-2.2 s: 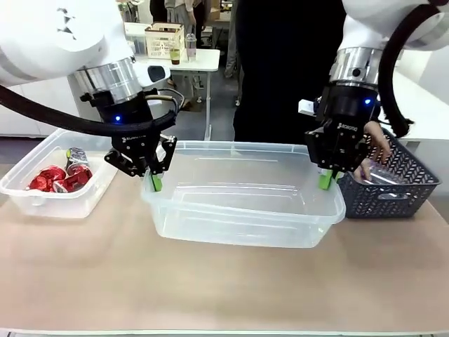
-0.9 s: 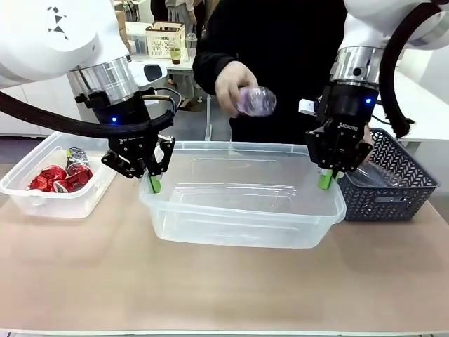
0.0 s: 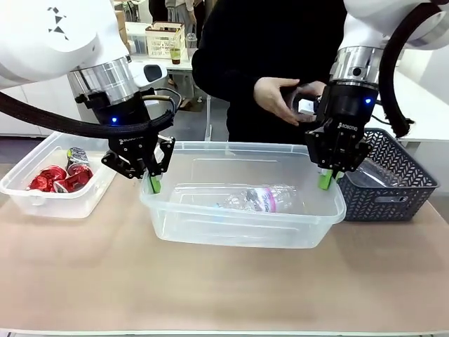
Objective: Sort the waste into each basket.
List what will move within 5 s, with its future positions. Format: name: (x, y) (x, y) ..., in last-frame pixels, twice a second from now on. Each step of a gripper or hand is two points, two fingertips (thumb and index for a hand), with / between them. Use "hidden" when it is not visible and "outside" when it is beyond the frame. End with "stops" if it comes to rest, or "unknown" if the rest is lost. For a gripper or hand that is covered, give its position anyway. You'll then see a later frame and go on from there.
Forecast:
clear plastic bin: (242, 194) (242, 194) (242, 194) (242, 194) (242, 194) (242, 194) (241, 191) (236, 179) (226, 159) stops
small bottle with pink label and blue cap: (257, 199) (261, 202) (254, 211) (255, 209) (259, 218) (260, 232) (259, 230) (255, 216) (242, 189) (238, 183) (239, 182)
clear plastic cup: (303, 103) (254, 151) (237, 183) (237, 183) (249, 186) (267, 183) (266, 181) (265, 169) (248, 150) (242, 148) (243, 148)
large clear bottle with black neck ring: (373, 178) (370, 176) (323, 95) (254, 144) (255, 178) (226, 189) (226, 186) (224, 173) (216, 153) (213, 149) (214, 149)
hand on the left: (298, 81)/(297, 124) (246, 143)/(240, 152) (297, 79)/(295, 114) (262, 119)/(234, 131) (262, 145)/(253, 165) (229, 104)/(221, 118) (213, 122)/(206, 130) (188, 131)/(189, 151) (179, 115)/(184, 138) (179, 114)/(186, 142) (182, 114)/(189, 144)
hand on the right: (300, 90)/(309, 116) (366, 163)/(382, 171) outside (302, 97)/(298, 117) outside (373, 114)/(375, 117) outside (298, 118)/(286, 144) (276, 115)/(274, 144) (269, 118)/(268, 150) (270, 120)/(269, 151)
robot's left gripper: (159, 191)/(157, 191) (159, 191)/(157, 191) (159, 191)/(157, 191) (159, 191)/(157, 191) (159, 191)/(157, 191) (159, 191)/(157, 191) (159, 191)/(157, 191) (158, 178)/(156, 179) (157, 152)/(155, 152) (160, 152)/(159, 153) (162, 152)/(160, 152)
robot's right gripper: (327, 190)/(323, 189) (327, 190)/(323, 189) (327, 190)/(323, 189) (327, 190)/(323, 189) (327, 190)/(323, 189) (327, 190)/(323, 189) (327, 190)/(323, 189) (319, 177)/(315, 176) (293, 151)/(290, 151) (288, 154)/(285, 154) (290, 154)/(287, 153)

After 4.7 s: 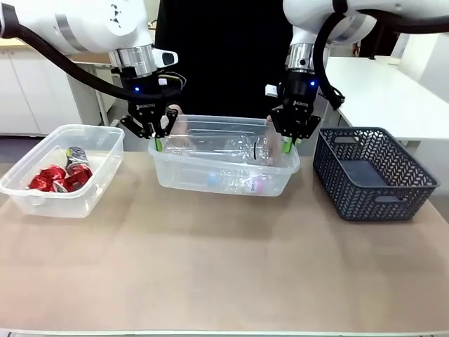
clear plastic bin: (224, 155) (226, 155) (226, 155) (227, 157) (227, 158) (228, 160) (228, 159) (222, 154) (207, 153) (175, 164) (149, 176)
small bottle with pink label and blue cap: (238, 182) (240, 182) (242, 182) (244, 184) (244, 186) (244, 187) (244, 187) (238, 181) (216, 175) (169, 177) (133, 184)
clear plastic cup: (243, 147) (244, 148) (246, 149) (249, 151) (249, 153) (250, 155) (250, 154) (247, 150) (225, 148) (184, 163) (166, 181)
large clear bottle with black neck ring: (213, 148) (215, 149) (217, 149) (220, 151) (221, 154) (222, 155) (222, 154) (217, 150) (201, 147) (173, 157) (157, 168)
hand on the left: (180, 114)/(187, 143) (182, 115)/(190, 144) (182, 118)/(190, 144) (182, 121)/(195, 147) (182, 122)/(197, 149) (183, 124)/(199, 150) (183, 123)/(198, 149) (178, 120)/(187, 145) (178, 115)/(182, 136) (179, 120)/(183, 134) (165, 134)/(166, 143)
hand on the right: (269, 119)/(267, 151) (271, 120)/(270, 152) (272, 121)/(273, 152) (274, 123)/(275, 154) (275, 124)/(274, 156) (275, 125)/(275, 158) (276, 125)/(276, 157) (273, 123)/(273, 153) (255, 131)/(255, 162) (232, 141)/(230, 166) (252, 140)/(251, 148)
robot's left gripper: (161, 152)/(159, 152) (161, 152)/(160, 152) (175, 145)/(148, 147) (174, 112)/(141, 117) (174, 120)/(140, 127) (174, 114)/(140, 121) (176, 110)/(142, 117) (139, 79)/(113, 104) (41, 84)/(43, 126) stops
robot's right gripper: (289, 154)/(286, 154) (290, 154)/(287, 153) (294, 148)/(283, 145) (305, 125)/(279, 116) (318, 134)/(287, 123) (318, 131)/(286, 121) (323, 126)/(292, 114) (389, 112)/(376, 73) (431, 98)/outside (430, 105)/outside (432, 104)/outside

